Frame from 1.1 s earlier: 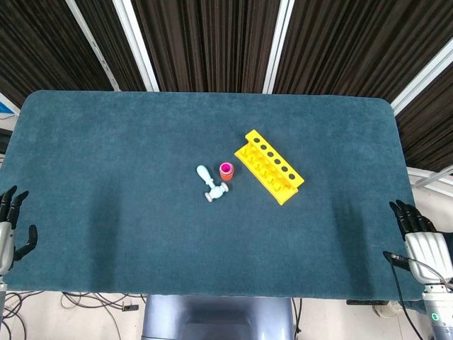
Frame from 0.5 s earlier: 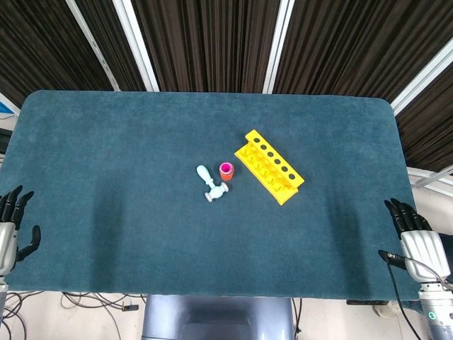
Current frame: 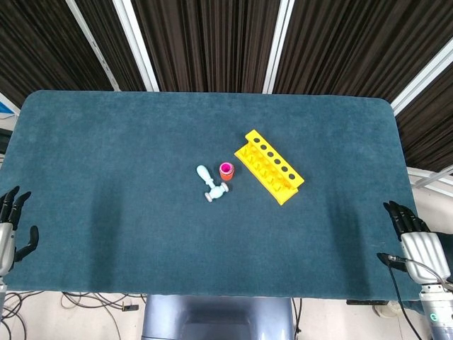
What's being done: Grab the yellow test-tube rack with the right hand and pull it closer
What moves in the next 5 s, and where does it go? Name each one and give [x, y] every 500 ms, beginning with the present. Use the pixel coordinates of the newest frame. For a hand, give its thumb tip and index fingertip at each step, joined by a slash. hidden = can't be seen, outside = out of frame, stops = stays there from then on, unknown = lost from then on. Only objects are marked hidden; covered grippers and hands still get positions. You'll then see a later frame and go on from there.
yellow test-tube rack: [270, 167] [270, 167] [270, 167] [270, 167] [270, 167] [270, 167] [268, 168] [270, 168] [284, 163] [305, 166] [316, 171]
left robot hand: [34, 227]/[30, 193] [33, 227]/[28, 192] [30, 225]/[25, 191] [29, 224]/[24, 189] [29, 223]/[23, 188] [28, 223]/[22, 188] [27, 223]/[21, 189] [27, 223]/[20, 189] [28, 224]/[22, 189] stops
right robot hand: [377, 254]/[384, 203] [362, 250]/[368, 197] [323, 222]/[327, 170] [288, 205]/[291, 156] [276, 192]/[281, 146] [273, 188]/[279, 146] [270, 188]/[277, 154] [272, 186]/[282, 156] [290, 185]/[304, 154] [313, 193]/[332, 159] [326, 202]/[347, 166]

